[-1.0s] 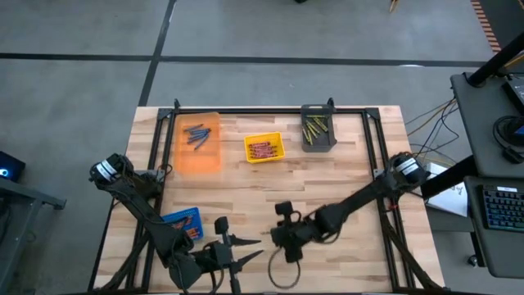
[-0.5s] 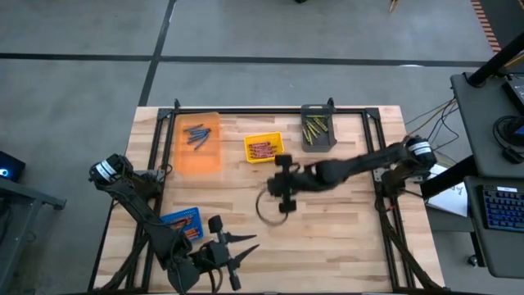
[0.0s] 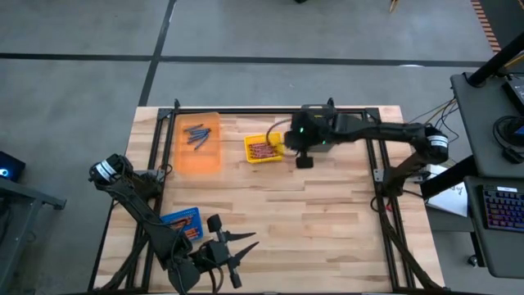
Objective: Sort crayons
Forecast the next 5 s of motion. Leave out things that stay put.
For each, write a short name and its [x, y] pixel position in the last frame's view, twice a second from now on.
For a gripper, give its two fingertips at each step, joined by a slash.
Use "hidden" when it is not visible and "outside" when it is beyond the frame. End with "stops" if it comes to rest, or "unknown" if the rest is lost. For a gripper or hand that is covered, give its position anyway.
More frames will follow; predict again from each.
green crayon: [292, 141] [306, 126] [314, 120] [316, 122] [314, 125] stops
robot's left gripper: [256, 234]/[258, 241] [256, 234]/[258, 240] [255, 231]/[257, 238] [255, 230]/[257, 236] [255, 230]/[258, 236] [255, 230]/[258, 236] [255, 230]/[258, 236] [255, 230]/[258, 236] [257, 231]/[259, 238] [262, 225]/[262, 230] [255, 207]/[256, 213]
robot's right gripper: [286, 146]/[286, 146] [306, 128]/[306, 128] [319, 117]/[319, 117] [318, 121]/[318, 121] [319, 136]/[319, 136] [320, 140]/[320, 140] [320, 140]/[320, 138] [319, 138]/[320, 134] [315, 153]/[315, 149] [323, 174]/[322, 169] [325, 177]/[324, 173]

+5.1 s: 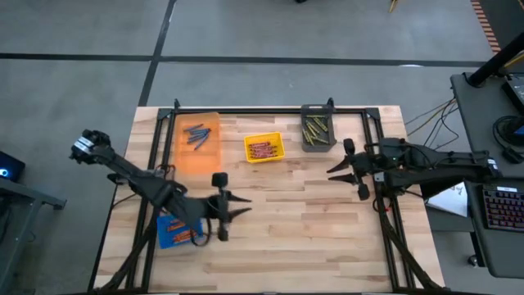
robot's left gripper: [253, 203]/[253, 209] [233, 175]/[233, 179] [217, 167]/[218, 171] [203, 163]/[203, 168] [203, 169]/[203, 173] [205, 167]/[205, 171] [206, 167]/[206, 171] [207, 168]/[207, 172] [208, 169]/[208, 173] stops
robot's right gripper: [328, 178]/[326, 173] [343, 177]/[341, 172] [353, 174]/[351, 170] [343, 180]/[342, 176] [340, 185]/[339, 182] [333, 187]/[332, 184] stops

